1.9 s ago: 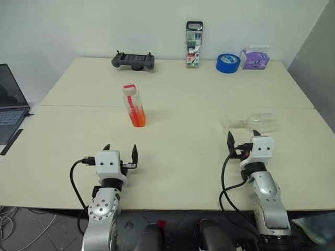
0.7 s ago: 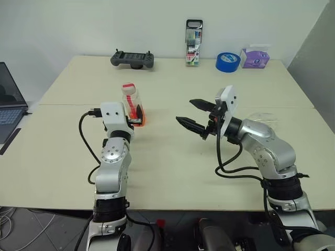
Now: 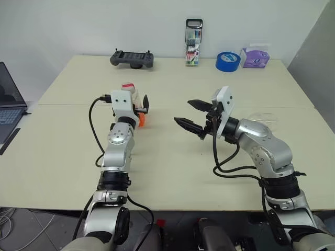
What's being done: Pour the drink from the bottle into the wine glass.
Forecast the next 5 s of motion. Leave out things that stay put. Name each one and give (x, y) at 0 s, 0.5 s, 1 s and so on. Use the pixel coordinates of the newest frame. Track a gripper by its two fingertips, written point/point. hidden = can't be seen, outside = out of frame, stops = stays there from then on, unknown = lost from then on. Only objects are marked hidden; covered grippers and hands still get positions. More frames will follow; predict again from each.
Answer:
clear bottle with orange drink: (134, 106) (147, 111) (161, 116) (174, 127) (181, 127) (182, 128) (185, 128) (187, 127) (187, 126) (188, 123) (186, 126)
bottle cap with red stripe: (128, 88) (143, 92) (157, 96) (172, 106) (181, 108) (183, 109) (187, 109) (188, 108) (187, 108) (190, 104) (188, 108)
left gripper: (123, 95)/(146, 95) (139, 98)/(159, 100) (154, 101)/(172, 105) (170, 110)/(186, 118) (177, 113)/(192, 122) (179, 113)/(194, 123) (184, 112)/(199, 123) (186, 111)/(200, 123) (186, 110)/(200, 121) (186, 108)/(201, 119) (185, 110)/(199, 121)
right gripper: (174, 118)/(187, 101) (175, 111)/(191, 95) (177, 103)/(195, 89) (172, 104)/(191, 90) (169, 112)/(188, 99) (173, 111)/(187, 100) (179, 111)/(186, 100) (180, 116)/(184, 98) (178, 103)/(198, 84) (180, 109)/(203, 94) (177, 106)/(201, 97)

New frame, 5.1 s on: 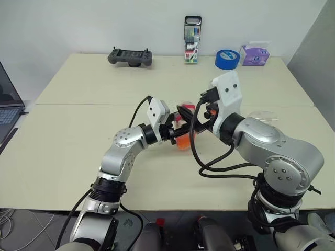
clear bottle with orange drink: (185, 127) (185, 126) (186, 125) (192, 126) (194, 124) (194, 123) (194, 124) (194, 125) (191, 123) stops
bottle cap with red stripe: (187, 108) (187, 108) (188, 107) (194, 107) (195, 105) stops
left gripper: (185, 111)/(199, 122) (184, 111)/(198, 122) (184, 109)/(198, 121) (190, 109)/(206, 121) (192, 107)/(208, 118) (191, 108)/(207, 119) (192, 109)/(207, 120) (191, 109)/(207, 120) (189, 108)/(204, 119) stops
right gripper: (177, 106)/(200, 97) (177, 108)/(193, 100) (179, 108)/(188, 98) (185, 108)/(193, 91) (184, 101)/(196, 79) (180, 105)/(195, 86) (181, 102)/(198, 86) (192, 105)/(208, 88) (194, 104)/(211, 88) (180, 101)/(199, 87) (178, 103)/(197, 87)

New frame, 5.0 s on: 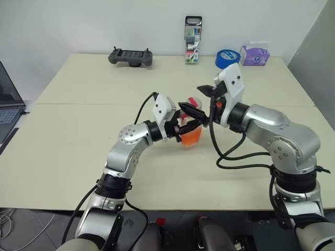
clear bottle with orange drink: (192, 123) (192, 124) (191, 123) (191, 123) (191, 122) (197, 121) (197, 122) (193, 123) (192, 120) (190, 117) (179, 113)
bottle cap with red stripe: (194, 104) (193, 105) (192, 104) (192, 104) (194, 102) (200, 101) (205, 92) (219, 91) (249, 126) (272, 152) (272, 154)
left gripper: (189, 108)/(204, 119) (189, 108)/(204, 120) (187, 108)/(203, 119) (187, 108)/(203, 119) (188, 107)/(204, 118) (194, 105)/(210, 118) (195, 107)/(212, 119) (190, 107)/(207, 118) (189, 105)/(205, 115) (187, 102)/(203, 112) (174, 98)/(192, 107)
right gripper: (178, 103)/(197, 87) (185, 107)/(203, 90) (182, 114)/(198, 95) (178, 110)/(194, 95) (183, 106)/(195, 95) (189, 107)/(199, 93) (194, 97)/(204, 84) (207, 94)/(222, 84) (238, 125)/(254, 120) (255, 148)/(284, 146) (242, 115)/(272, 112)

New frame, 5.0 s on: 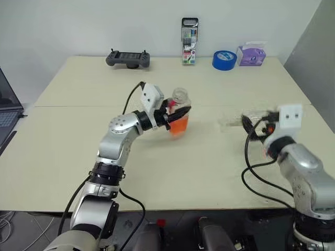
clear bottle with orange drink: (179, 113) (116, 101) (109, 110) (107, 114) (111, 112) (102, 116) stops
clear wine glass: (249, 121) (251, 122) (251, 122) (252, 122) (255, 123) (248, 121) (248, 121) (248, 121) (219, 114) (191, 108) (181, 106)
left gripper: (174, 98)/(192, 107) (105, 88)/(125, 89) (96, 98)/(120, 99) (101, 115)/(125, 118) (124, 147)/(143, 154) (177, 136)/(190, 156) (181, 132)/(193, 152) (180, 131)/(193, 151) (163, 131)/(179, 147) (146, 131)/(165, 143) (139, 131)/(159, 142)
right gripper: (242, 115)/(272, 112) (155, 116)/(172, 97) (147, 119)/(163, 100) (160, 114)/(176, 100) (195, 102)/(212, 99) (243, 115)/(245, 133) (237, 116)/(234, 134) (237, 106)/(234, 123) (211, 110)/(212, 119) (186, 114)/(190, 116) (175, 116)/(185, 114)

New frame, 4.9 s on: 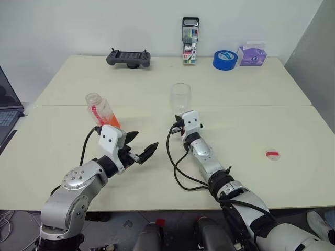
clear bottle with orange drink: (104, 115) (104, 115) (105, 115) (107, 114) (107, 114) (109, 113) (107, 114) (108, 111) (118, 93) (151, 80) (165, 76)
bottle cap with red stripe: (273, 155) (273, 155) (273, 155) (275, 157) (276, 157) (275, 157) (275, 157) (276, 157) (281, 160) (276, 157) (275, 156)
clear wine glass: (181, 106) (183, 108) (185, 109) (186, 110) (187, 109) (187, 109) (187, 109) (188, 109) (194, 109) (188, 109) (186, 109)
left gripper: (139, 132)/(159, 142) (135, 131)/(155, 140) (115, 133)/(137, 138) (96, 132)/(120, 134) (91, 114)/(116, 117) (95, 101)/(121, 104) (94, 104)/(120, 105) (97, 100)/(122, 101) (110, 82)/(129, 84) (154, 69)/(163, 81) (176, 66)/(175, 81)
right gripper: (176, 116)/(183, 114) (171, 118)/(190, 115) (171, 128)/(191, 119) (190, 139)/(204, 120) (186, 116)/(194, 88) (186, 120)/(194, 93) (190, 120)/(198, 95) (193, 116)/(203, 92) (213, 97)/(229, 79) (220, 114)/(237, 97) (220, 120)/(238, 103)

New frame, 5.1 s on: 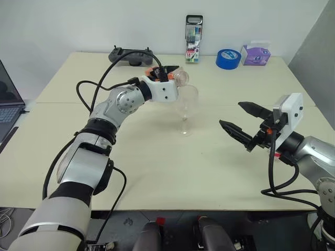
clear bottle with orange drink: (166, 75) (166, 72) (166, 67) (166, 65) (166, 64) (165, 62) (161, 60) (148, 52) (126, 67) (118, 84) (110, 100)
left gripper: (180, 66)/(175, 82) (181, 64)/(175, 78) (182, 60)/(176, 75) (182, 58)/(176, 73) (183, 57)/(176, 72) (182, 56)/(175, 71) (175, 52)/(171, 67) (146, 38)/(160, 52) (113, 61)/(134, 64) (98, 85)/(120, 88) (84, 110)/(106, 113)
right gripper: (219, 121)/(238, 103) (218, 121)/(237, 104) (217, 120)/(236, 104) (216, 120)/(236, 103) (216, 119)/(236, 102) (215, 119)/(234, 103) (212, 117)/(230, 100) (202, 103)/(221, 82) (183, 96)/(201, 74) (175, 104)/(191, 83) (166, 112)/(181, 91)

